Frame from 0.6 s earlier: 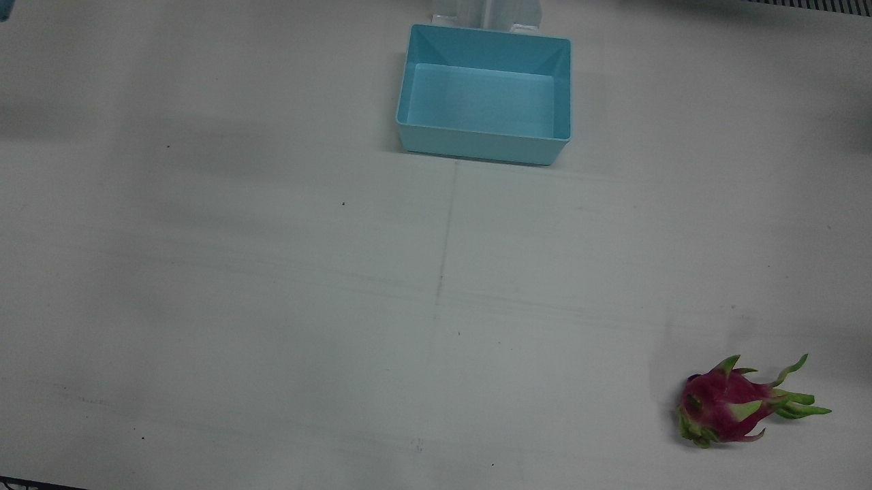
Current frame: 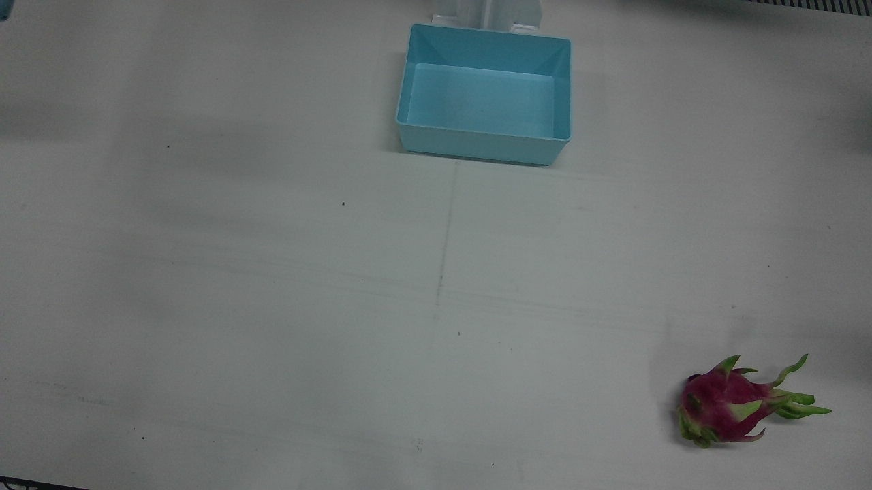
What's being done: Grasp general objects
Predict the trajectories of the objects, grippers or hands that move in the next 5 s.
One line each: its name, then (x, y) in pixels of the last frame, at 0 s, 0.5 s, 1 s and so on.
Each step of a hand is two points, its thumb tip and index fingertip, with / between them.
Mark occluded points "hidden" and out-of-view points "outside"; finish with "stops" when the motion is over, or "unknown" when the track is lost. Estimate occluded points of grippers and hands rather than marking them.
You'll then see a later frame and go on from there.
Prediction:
five-fingered robot hand: outside outside outside outside (785, 314)/(831, 442) (752, 317)/(760, 431) (721, 321)/(694, 422) (705, 326)/(672, 425) (697, 330)/(660, 429) (701, 332)/(666, 433) (709, 336)/(676, 439)

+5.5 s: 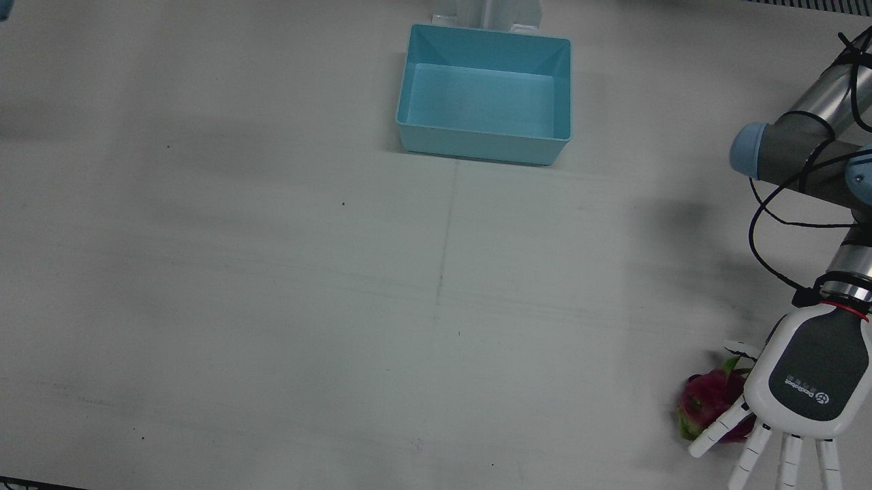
pink dragon fruit: (737, 404) (737, 404) (739, 401) (742, 397) (736, 389) (701, 362) (647, 322) (533, 170) (483, 104) (468, 85) (460, 78)
five-fingered robot hand: (725, 346)/(694, 452) (722, 355)/(694, 455) (720, 358)/(703, 450) (718, 359)/(714, 443) (706, 358)/(710, 434) (676, 331)/(669, 406) (634, 283)/(603, 363) (550, 136)/(486, 198) (509, 73)/(437, 127) (495, 48)/(420, 102) (492, 30)/(410, 87)

